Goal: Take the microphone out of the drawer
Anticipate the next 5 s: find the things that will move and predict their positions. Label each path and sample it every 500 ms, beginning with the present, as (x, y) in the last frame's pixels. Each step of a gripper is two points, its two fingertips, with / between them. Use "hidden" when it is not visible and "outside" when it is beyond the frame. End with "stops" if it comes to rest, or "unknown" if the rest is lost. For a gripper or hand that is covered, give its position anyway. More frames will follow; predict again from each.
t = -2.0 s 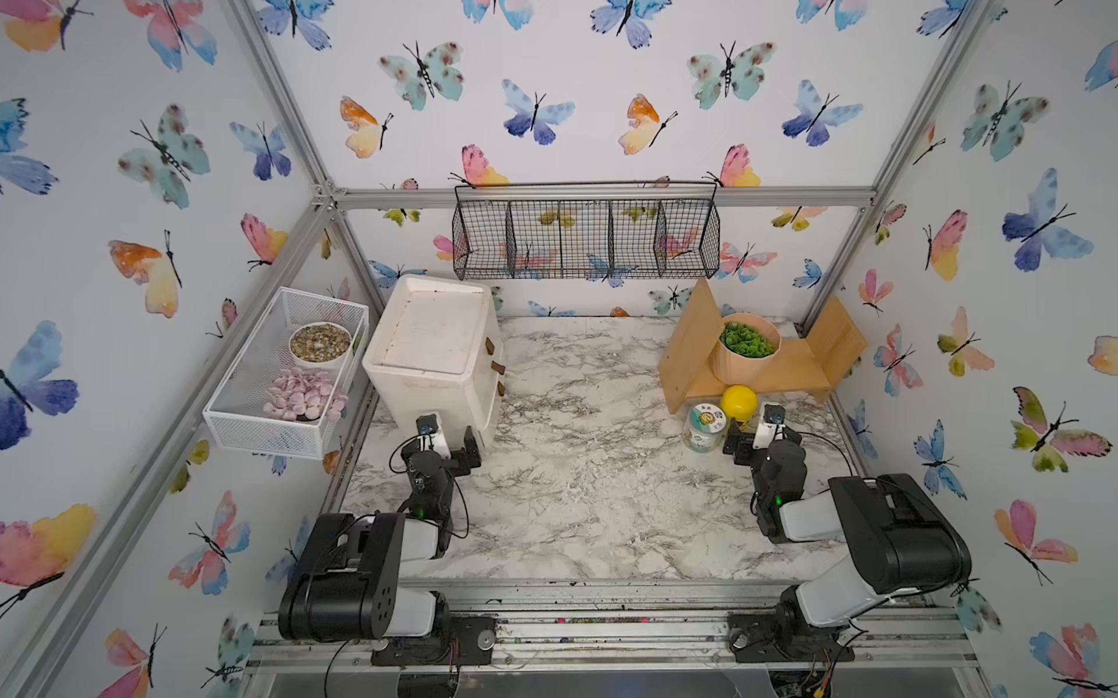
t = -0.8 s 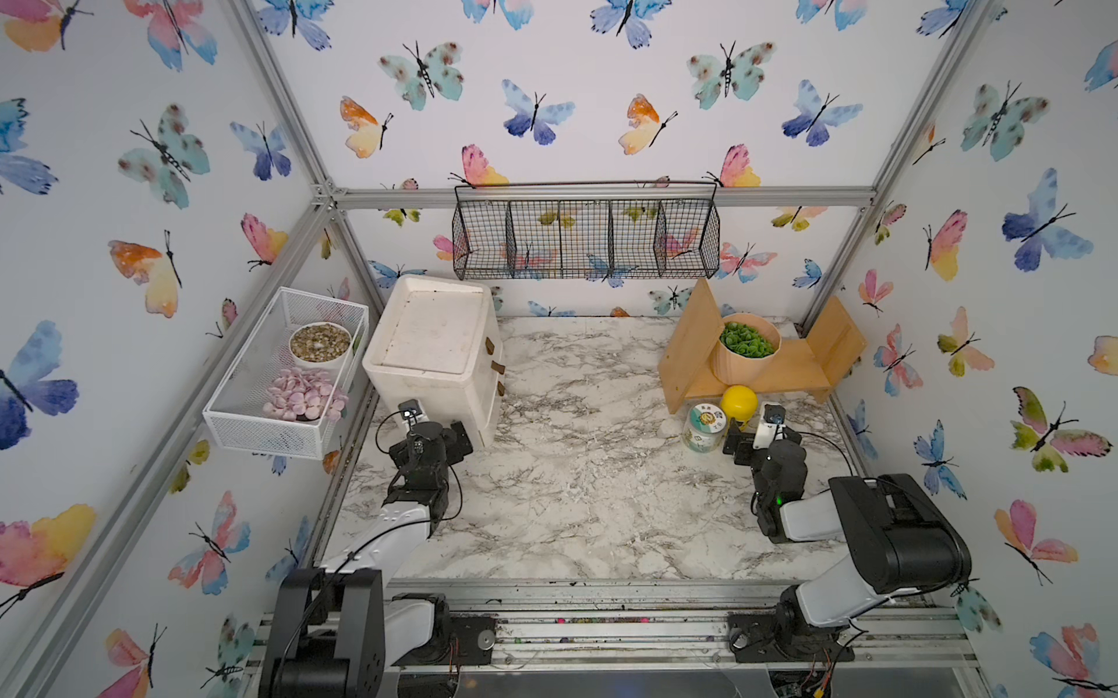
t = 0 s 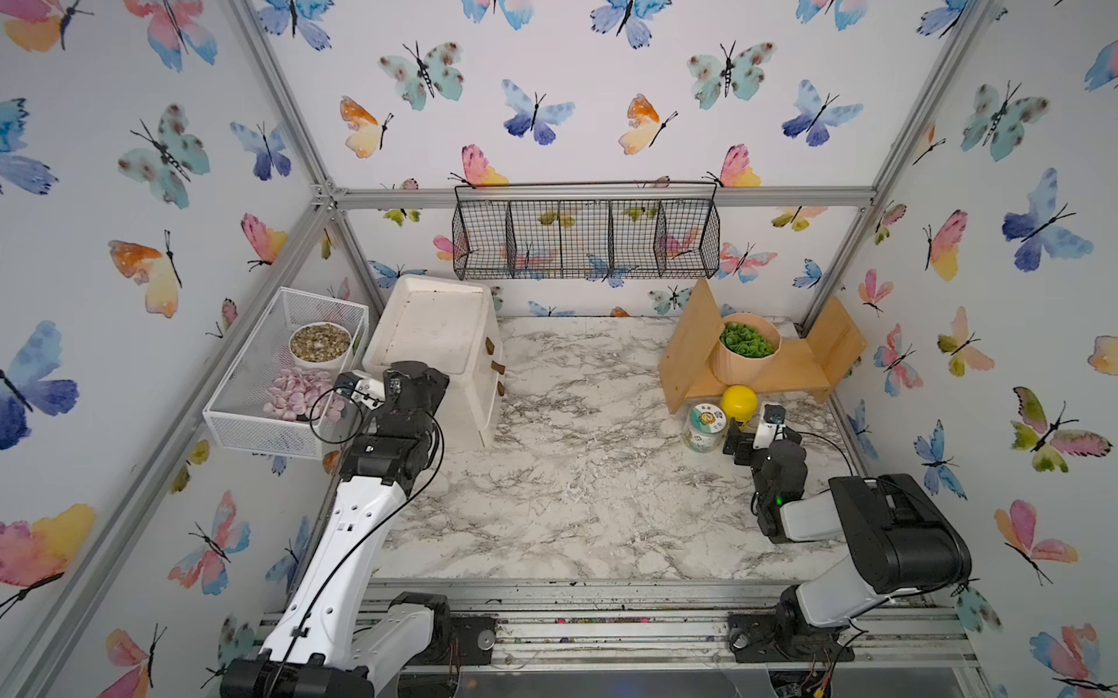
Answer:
white plastic drawer cabinet: (438, 358) (438, 358) (439, 358) (447, 362) (461, 370) (475, 368) (503, 366) stops
robot's left gripper: (407, 408)/(427, 369) (415, 386)/(431, 348) (417, 391)/(429, 360) (409, 391)/(414, 379) (415, 396)/(421, 384) (428, 393)/(435, 382) (454, 387)/(462, 377) (460, 389)/(485, 357) (457, 386)/(492, 363) (451, 396)/(478, 373) (453, 393)/(476, 373)
robot's right gripper: (733, 420)/(778, 424) (733, 420)/(778, 424) (733, 420)/(778, 424) (733, 420)/(778, 424) (733, 420)/(778, 424) (733, 420)/(778, 424) (733, 420)/(779, 424) (763, 370)/(812, 381) (716, 360)/(741, 364) (591, 397)/(609, 394) (552, 398)/(567, 393)

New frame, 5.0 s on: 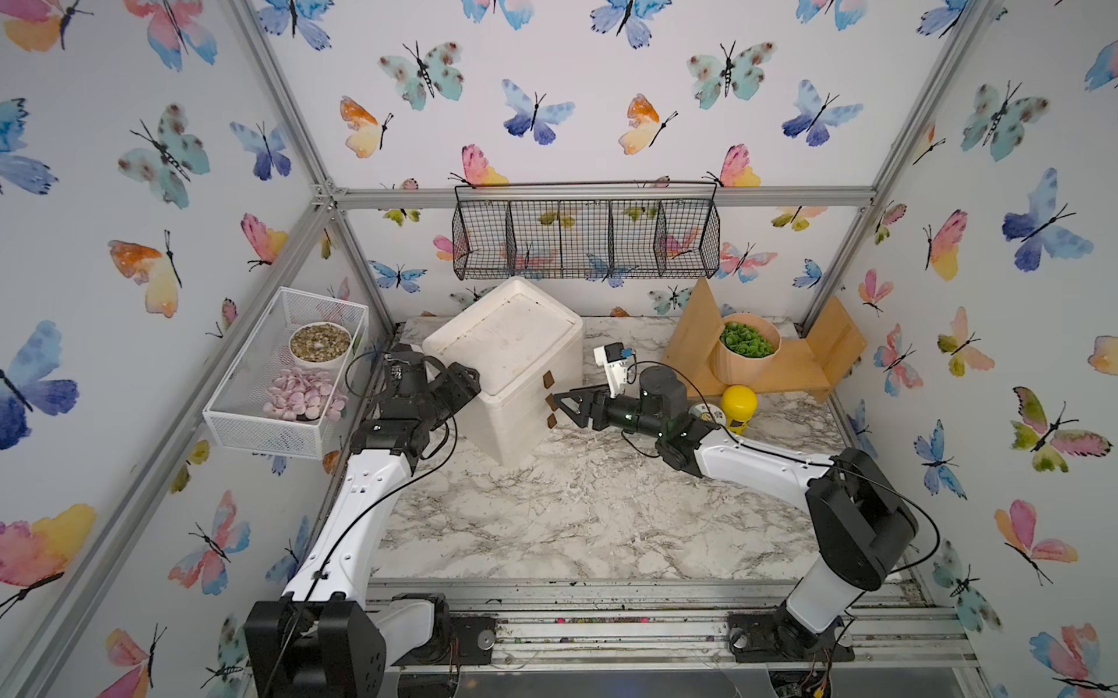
pink microphone: hidden hidden hidden hidden hidden hidden hidden (536, 381) (548, 386) (560, 391) (564, 393)
robot's right gripper: (554, 399)/(569, 394) (541, 392)/(555, 388) (539, 390)/(553, 387) (542, 379)/(551, 377) (543, 379)/(549, 378) (544, 381)/(545, 380) (551, 386)/(552, 386) (567, 400)/(568, 399) (586, 415)/(587, 415) (596, 420)/(597, 419) (609, 406)/(643, 401)

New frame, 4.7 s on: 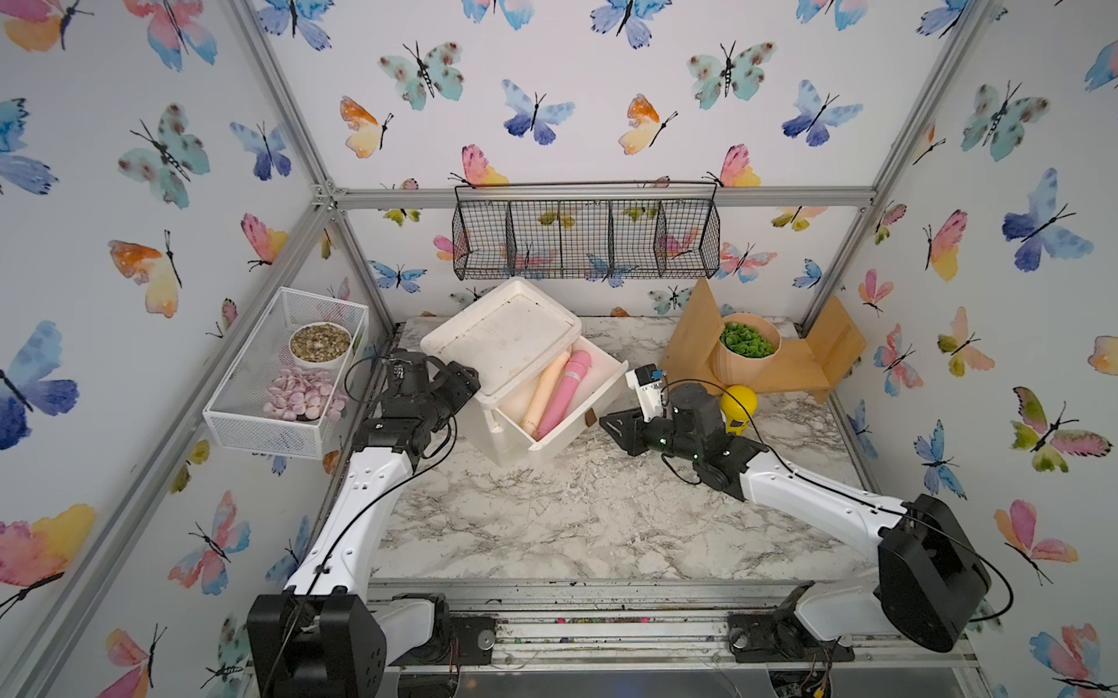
robot's left gripper: (453, 397)/(476, 372) (450, 395)/(474, 371) (442, 390)/(471, 369) (444, 381)/(467, 366) (444, 376)/(460, 362) (446, 378)/(465, 361) (446, 379)/(465, 361) (446, 379)/(465, 361) (446, 381)/(466, 362) (443, 378)/(468, 359) (434, 343)/(470, 333)
robot's right gripper: (600, 421)/(608, 418) (616, 396)/(652, 393) (592, 343)/(618, 346) (562, 362)/(585, 366) (563, 371)/(585, 375) (562, 366)/(587, 373) (563, 364)/(587, 372) (564, 368)/(584, 374) (567, 365)/(583, 371) (570, 365)/(584, 370) (576, 339)/(590, 344)

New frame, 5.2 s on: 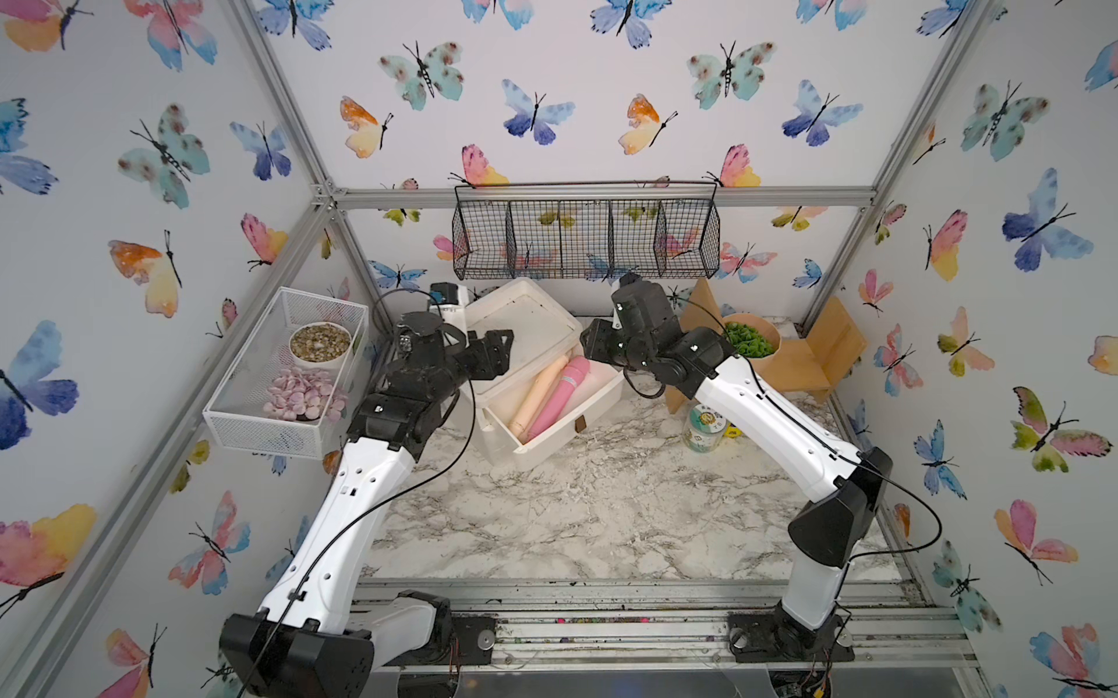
pink microphone: (557, 398) (557, 398) (558, 398) (559, 398) (560, 399) (560, 398) (559, 395) (560, 373) (592, 382) (638, 439) (656, 467)
robot's left gripper: (477, 335)/(512, 334) (557, 370)/(588, 381) (564, 377)/(591, 388) (557, 380)/(580, 390) (559, 383)/(582, 393) (563, 386)/(579, 394) (562, 379)/(579, 386) (561, 350)/(579, 355) (584, 345)/(603, 347) (656, 422)/(675, 429) (660, 444)/(677, 450)
robot's right gripper: (581, 336)/(600, 340) (622, 356)/(665, 361) (622, 379)/(661, 378) (619, 379)/(656, 377) (618, 376)/(655, 375) (618, 373)/(654, 373) (612, 383)/(646, 383) (608, 380)/(640, 377) (631, 373)/(666, 364) (702, 355)/(750, 354) (716, 365)/(766, 368)

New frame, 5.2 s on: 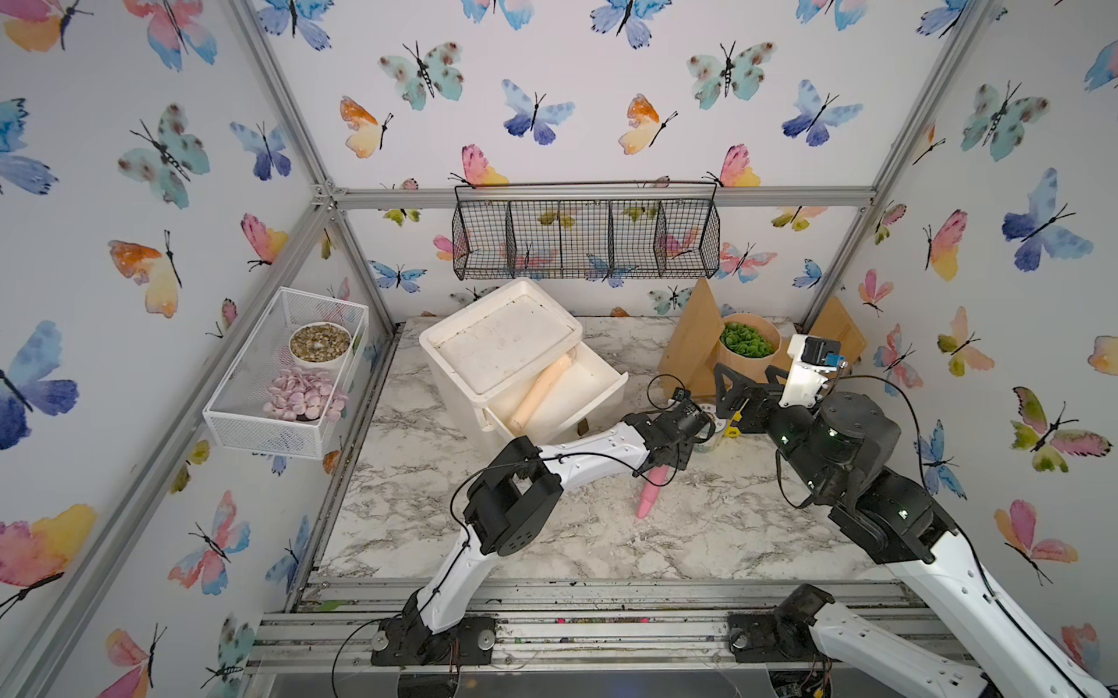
robot's left gripper: (662, 441)/(678, 447) (651, 450)/(670, 456) (649, 447)/(674, 455) (654, 428)/(683, 437) (640, 386)/(672, 395) (556, 360)/(589, 365) (533, 380)/(564, 387) (534, 387)/(563, 396) (525, 386)/(554, 395) stops
robot's right gripper: (716, 366)/(766, 369) (714, 366)/(764, 369) (708, 366)/(758, 369) (701, 363)/(751, 364) (693, 358)/(742, 359) (628, 384)/(665, 380) (603, 392)/(634, 389) stops

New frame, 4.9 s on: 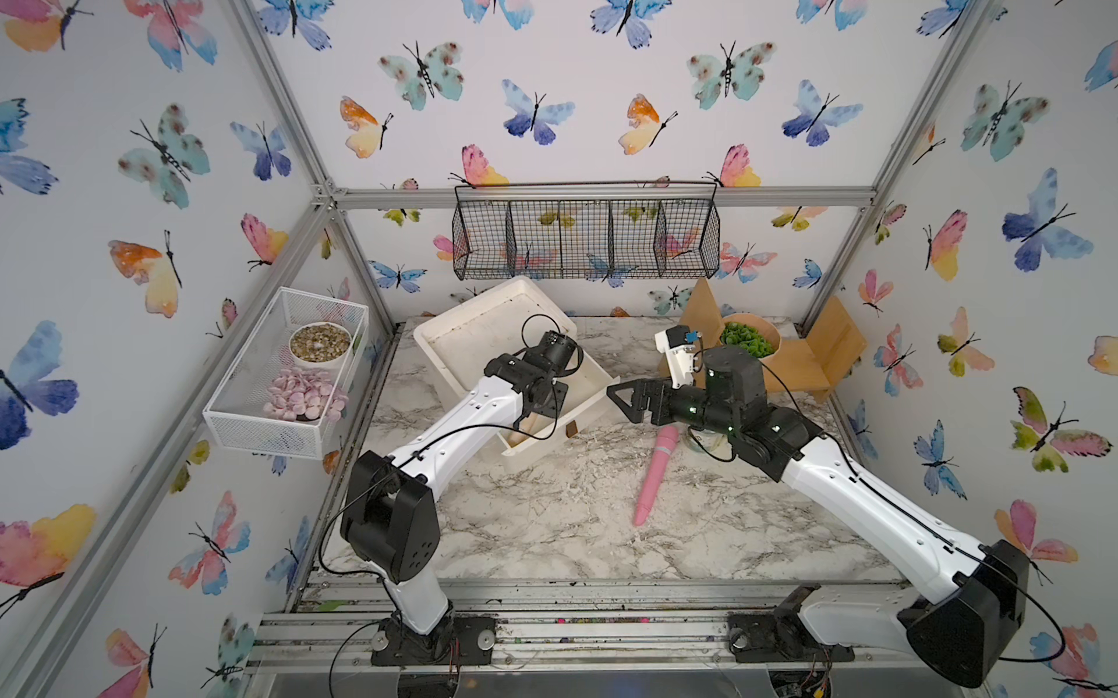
peach microphone: (536, 405) (536, 405) (536, 405) (536, 405) (533, 410) (533, 410) (535, 409) (562, 408) (609, 407) (630, 441) (639, 468)
robot's left gripper: (528, 393)/(548, 399) (533, 394)/(549, 400) (529, 398)/(545, 405) (533, 400)/(550, 408) (532, 404)/(549, 414) (540, 402)/(554, 414) (540, 403)/(554, 415) (540, 381)/(556, 391) (592, 396)/(609, 401) (644, 441)/(660, 449) (631, 457)/(647, 464)
robot's right gripper: (608, 391)/(639, 386) (610, 391)/(642, 387) (610, 391)/(642, 387) (610, 391)/(641, 387) (608, 392)/(641, 388) (608, 393)/(640, 388) (607, 391)/(640, 386) (610, 386)/(643, 380) (648, 376)/(687, 375) (702, 375)/(745, 385) (712, 377)/(756, 390)

